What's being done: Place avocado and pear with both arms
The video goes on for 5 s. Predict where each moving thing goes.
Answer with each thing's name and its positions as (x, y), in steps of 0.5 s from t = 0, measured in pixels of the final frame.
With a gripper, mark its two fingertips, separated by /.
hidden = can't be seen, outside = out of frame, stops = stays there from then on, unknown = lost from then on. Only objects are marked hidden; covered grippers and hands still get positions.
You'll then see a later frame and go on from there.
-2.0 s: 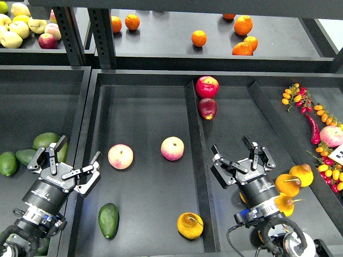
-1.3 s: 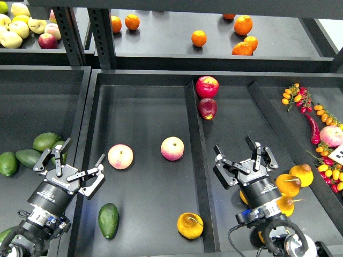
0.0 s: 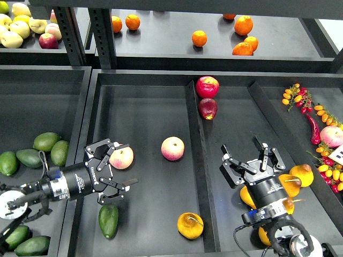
dark green avocado: (108, 221) (108, 221) (108, 221) (108, 221) (108, 221) (108, 221) (108, 221) (111, 221) (114, 222) (118, 221) (118, 221)
robot's left gripper: (128, 150)/(139, 181) (131, 152)/(119, 181) (131, 164)/(106, 181) (113, 194)/(82, 200) (124, 208)/(93, 212) (119, 212)/(89, 216) (118, 218)/(89, 223) (125, 213)/(97, 218) (123, 217)/(101, 221) (121, 218)/(107, 220) (133, 192)/(119, 194)
robot's right gripper: (247, 143)/(219, 150) (255, 135)/(228, 141) (255, 111)/(227, 116) (254, 108)/(227, 113) (256, 109)/(228, 114) stops

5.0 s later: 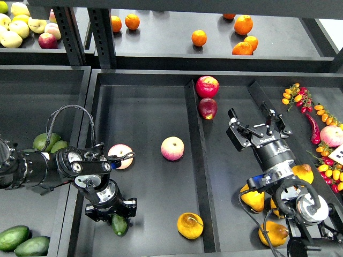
dark green avocado: (118, 221) (94, 151) (50, 169) (9, 187) (16, 195) (22, 198) (21, 200) (19, 202) stops
robot's left gripper: (133, 191)/(119, 193) (93, 143)/(79, 148) (22, 152)/(7, 159) (11, 189)/outside (22, 191)/(6, 200) (25, 194)/(7, 203) (27, 195)/(6, 205) (29, 194)/(2, 208) (27, 190)/outside (12, 156)/outside (29, 108)/(16, 135)
robot's right gripper: (258, 109)/(230, 113) (256, 93)/(227, 100) (249, 57)/(220, 64) (249, 55)/(220, 63) (250, 56)/(221, 63) (250, 58)/(221, 65) (250, 60)/(221, 67) (250, 63)/(221, 70) (250, 67)/(221, 74) (250, 69)/(222, 76) (236, 93)/(209, 101)

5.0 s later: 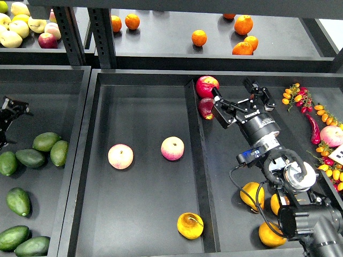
robot's left gripper: (28, 108)/(16, 135) (54, 84)/(60, 115) (65, 108)/(86, 136) (53, 124)/(83, 141) (38, 143)/(71, 157) stops
robot's right gripper: (237, 92)/(210, 100) (217, 123)/(193, 138) (235, 149)/(219, 174) (236, 152)/(232, 183) (207, 183)/(208, 214) (199, 193)/(201, 224) (191, 197)/(192, 227) (192, 208)/(193, 237) (187, 213)/(188, 231) (186, 218)/(186, 226) (184, 216)/(184, 221)

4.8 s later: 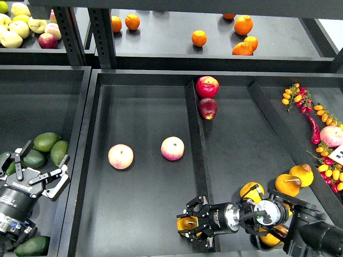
yellow pear: (190, 225) (188, 219) (191, 191) (191, 191) (229, 215) (245, 227) stops
robot's left gripper: (39, 144)/(72, 158) (39, 144)/(71, 158) (40, 145)/(73, 159) (40, 145)/(73, 159) (40, 145)/(73, 159) (40, 145)/(72, 159) (41, 147)/(73, 160) (44, 148)/(76, 162) (47, 149)/(78, 163) (51, 151)/(82, 165) (55, 147)/(84, 159)
robot's right gripper: (185, 219)/(185, 224) (181, 201)/(181, 206) (215, 169)/(213, 174) (239, 202)/(238, 207) (240, 214)/(239, 223) (243, 216)/(241, 230) (245, 213)/(242, 235) (242, 196)/(237, 221) (242, 138)/(228, 163) (223, 105)/(200, 120) (242, 115)/(218, 126)

